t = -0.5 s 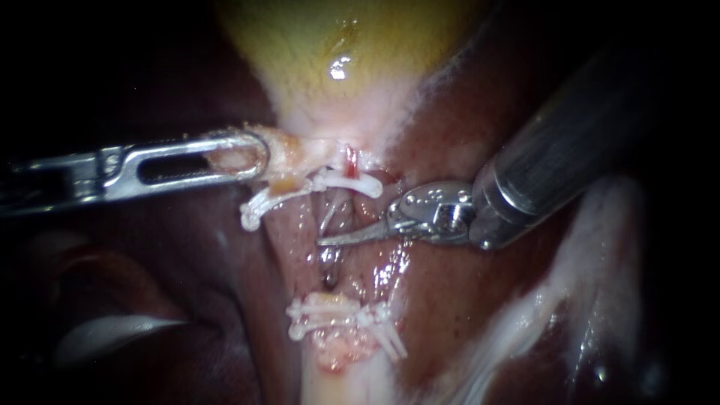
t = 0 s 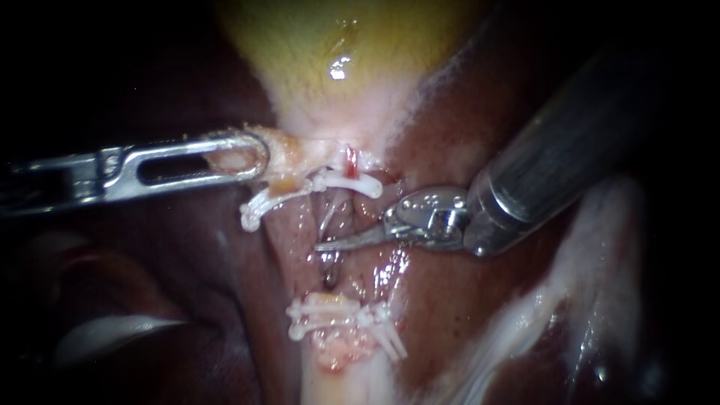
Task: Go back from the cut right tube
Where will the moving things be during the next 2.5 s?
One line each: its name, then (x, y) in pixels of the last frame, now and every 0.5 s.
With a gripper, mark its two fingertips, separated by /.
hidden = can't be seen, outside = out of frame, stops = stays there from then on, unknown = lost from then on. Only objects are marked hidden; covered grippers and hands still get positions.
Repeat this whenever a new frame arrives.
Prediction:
left gripper: (268, 156)/(266, 149) (267, 156)/(264, 149) (261, 155)/(259, 147) (282, 158)/(279, 150) (303, 161)/(299, 153) (324, 164)/(319, 155)
right gripper: (316, 245)/(316, 249) (316, 240)/(323, 286) (363, 234)/(368, 288) (393, 224)/(397, 281) (422, 215)/(426, 274) (451, 205)/(456, 268)

